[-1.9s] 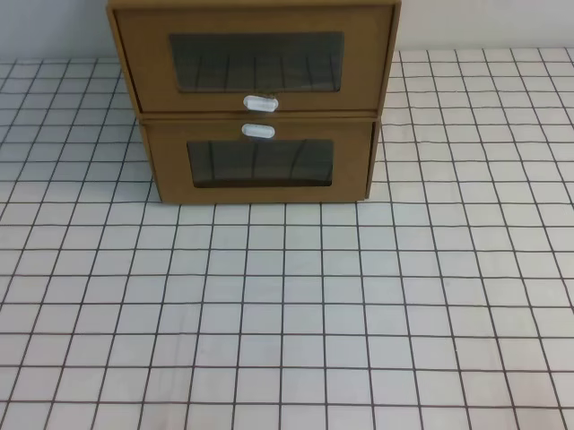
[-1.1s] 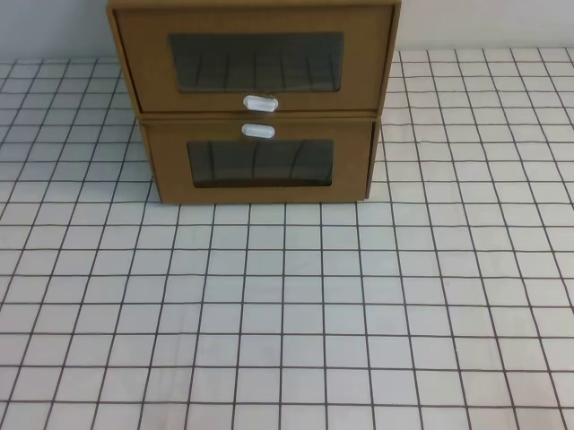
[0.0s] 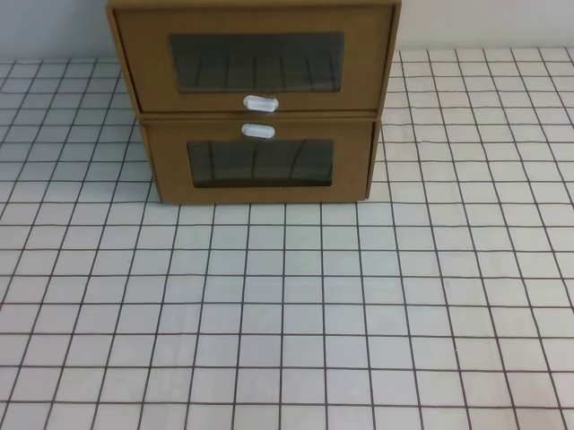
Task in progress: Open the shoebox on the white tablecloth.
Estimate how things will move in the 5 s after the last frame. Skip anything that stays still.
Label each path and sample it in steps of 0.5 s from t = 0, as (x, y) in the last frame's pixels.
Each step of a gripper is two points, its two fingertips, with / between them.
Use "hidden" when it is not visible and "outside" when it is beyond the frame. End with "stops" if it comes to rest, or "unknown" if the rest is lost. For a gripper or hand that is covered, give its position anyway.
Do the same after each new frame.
left gripper: outside (1, 325)/(8, 334) (54, 142)/(57, 159) outside outside outside outside outside outside outside outside
right gripper: outside outside outside outside outside outside outside outside (457, 205)/(453, 185) (323, 219)/(347, 173) (267, 167)/(278, 142)

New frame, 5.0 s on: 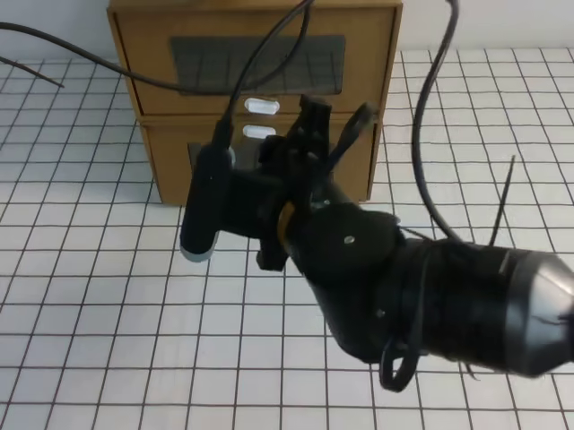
brown cardboard shoebox drawer with window and white handle: (257, 64) (259, 65) (261, 73) (261, 73) (261, 73) (261, 73) (261, 73) (261, 73) (262, 73) (268, 81) (268, 99)
right gripper: (264, 163)/(274, 140) (258, 151)/(267, 129) (263, 133)/(271, 111) (258, 123)/(265, 100) (257, 122)/(263, 103) (256, 121)/(260, 106) (256, 116)/(259, 104) (256, 115)/(258, 104) (255, 116)/(257, 107) (262, 126)/(264, 116) (260, 174)/(262, 163)

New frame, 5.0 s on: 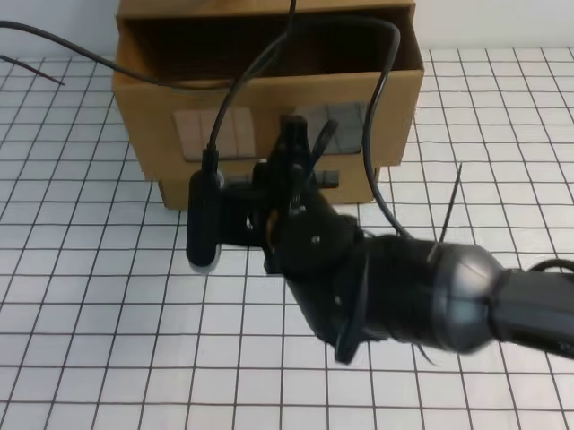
brown cardboard shoebox drawer with window and white handle: (268, 99) (268, 119) (266, 137) (266, 145) (271, 136) (266, 141) stops
left gripper: outside outside outside outside outside outside outside outside outside (17, 354)/(30, 360) (29, 372)/(44, 378)
right gripper: (260, 174)/(262, 163) (259, 219)/(261, 208) (256, 258)/(259, 247) (255, 273)/(258, 263) (267, 255)/(273, 241) (299, 264)/(314, 233) (371, 248)/(404, 185) outside outside outside outside

